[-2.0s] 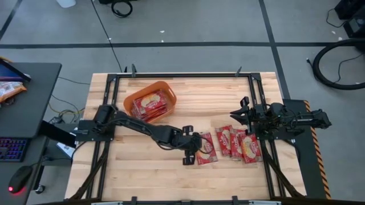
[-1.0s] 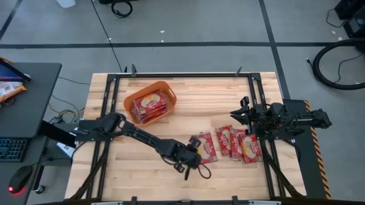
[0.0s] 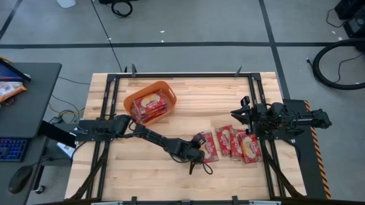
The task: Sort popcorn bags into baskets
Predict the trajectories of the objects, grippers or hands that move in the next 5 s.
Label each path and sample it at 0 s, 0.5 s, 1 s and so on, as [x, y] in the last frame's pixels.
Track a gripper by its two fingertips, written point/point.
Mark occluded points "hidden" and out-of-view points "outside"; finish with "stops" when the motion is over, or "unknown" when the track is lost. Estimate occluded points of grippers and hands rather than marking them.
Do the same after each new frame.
red popcorn bag: [207, 148] [200, 138] [178, 123] [158, 108] [148, 100] stops
robot's left gripper: [198, 144]/[196, 146] [192, 134]/[192, 135] [168, 120]/[168, 120] [148, 110]/[148, 110] [138, 103]/[139, 104] [144, 104]/[146, 108] [163, 125]/[163, 130] [169, 135]/[169, 140] [170, 132]/[169, 137] [170, 129]/[170, 134] [170, 129]/[170, 134]
robot's right gripper: [231, 115]/[231, 112] [231, 115]/[231, 112] [231, 115]/[231, 112] [233, 114]/[232, 111] [232, 110]/[232, 108] [233, 114]/[232, 112] [226, 124]/[227, 123] [230, 136]/[230, 135] [243, 148]/[245, 147] [239, 152]/[245, 148] [239, 149]/[245, 146]

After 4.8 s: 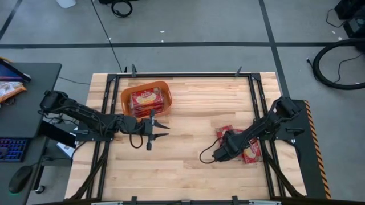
red popcorn bag: [250, 147] [251, 147] [251, 147] [244, 141] [222, 137] [197, 143] [186, 145] [180, 145] [172, 138] [164, 120] [152, 103]
robot's left gripper: [170, 129]/[170, 134] [170, 129]/[169, 134] [170, 129]/[169, 134] [170, 130]/[169, 135] [161, 143]/[160, 149] [168, 139]/[168, 147] [174, 137]/[173, 148] [174, 142]/[173, 147] [173, 141]/[173, 142] [164, 121]/[164, 123] [151, 103]/[152, 105]
robot's right gripper: [238, 150]/[244, 147] [242, 149]/[248, 146] [247, 148]/[249, 146] [246, 145]/[247, 145] [217, 137]/[217, 136] [194, 149]/[194, 148] [183, 152]/[183, 151] [180, 152]/[179, 150] [195, 145]/[196, 139] [207, 135]/[209, 130] [207, 129]/[210, 124]

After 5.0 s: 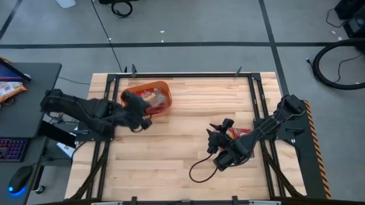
red popcorn bag: [152, 103] [145, 101] [144, 103] [145, 104] [148, 103] [148, 102] stops
robot's left gripper: [151, 103]/[152, 105] [137, 96]/[138, 97] [137, 93]/[138, 94] [150, 96]/[154, 99] [155, 104]/[158, 108] [160, 107]/[162, 113] [171, 128]/[172, 135] [170, 131]/[170, 138] [170, 131]/[170, 138] [170, 131]/[170, 138] [172, 133]/[172, 140]
robot's right gripper: [207, 129]/[210, 124] [210, 127]/[213, 123] [209, 125]/[212, 121] [209, 126]/[212, 121] [209, 126]/[212, 121] [209, 129]/[212, 124] [215, 144]/[217, 139] [217, 143]/[221, 139] [219, 144]/[223, 141] [221, 143]/[222, 143] [219, 142]/[219, 142]

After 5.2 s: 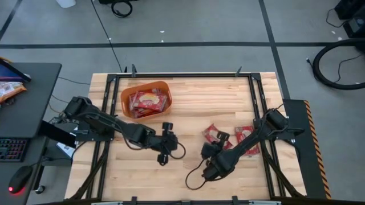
red popcorn bag: [218, 139] [205, 146] [198, 146] [192, 144] [186, 141] [166, 119] [150, 107] [147, 102] [150, 102] [157, 100] [157, 100]
robot's left gripper: [177, 138]/[176, 146] [189, 139]/[187, 151] [188, 141]/[185, 152] [188, 146]/[186, 151] [181, 142]/[181, 143] [159, 119]/[160, 120] [142, 104]/[142, 105] [141, 100]/[142, 102] [144, 97]/[145, 102] [149, 108]/[152, 115] [157, 112]/[160, 118]
robot's right gripper: [212, 143]/[212, 143] [202, 152]/[202, 152] [195, 154]/[196, 154] [192, 156]/[192, 155] [192, 155]/[192, 149] [201, 154]/[202, 148] [204, 155]/[205, 149] [201, 154]/[202, 148] [201, 154]/[202, 148] [208, 155]/[209, 149] [221, 150]/[223, 145]

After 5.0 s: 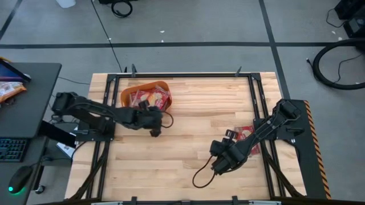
red popcorn bag: [157, 100] [153, 96] stops
robot's left gripper: [157, 112]/[160, 118] [143, 98]/[146, 104] [136, 106]/[139, 112] [144, 118]/[146, 125] [144, 118]/[146, 125] [144, 118]/[146, 125] [144, 118]/[147, 125] [147, 119]/[149, 127] [148, 120]/[150, 127] stops
robot's right gripper: [221, 150]/[223, 145] [219, 153]/[220, 148] [230, 151]/[231, 146] [234, 146]/[238, 141] [235, 145]/[242, 139] [244, 142]/[250, 137] [245, 140]/[251, 134] [237, 144]/[243, 139] [245, 143]/[250, 137] [243, 148]/[248, 144] [244, 147]/[245, 146]

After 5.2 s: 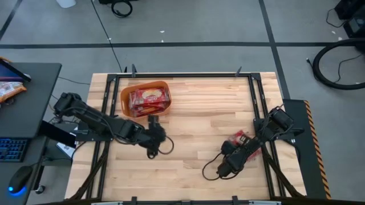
red popcorn bag: [245, 145] [219, 143] [205, 147] [197, 147] [190, 146] [186, 143] [175, 131] [160, 115] [145, 99] [146, 97] [148, 96]
robot's left gripper: [163, 128]/[163, 136] [180, 141]/[178, 150] [191, 144]/[187, 155] [190, 144]/[187, 153] [186, 145]/[185, 149] [184, 147]/[183, 147] [166, 125]/[166, 126] [145, 102]/[146, 104] [140, 100]/[140, 101] [144, 98]/[144, 101] [135, 95]/[137, 100]
robot's right gripper: [240, 148]/[241, 148] [219, 149]/[219, 149] [205, 154]/[205, 154] [195, 152]/[195, 152] [190, 155]/[190, 155] [191, 155]/[192, 151] [204, 141]/[205, 137] stops

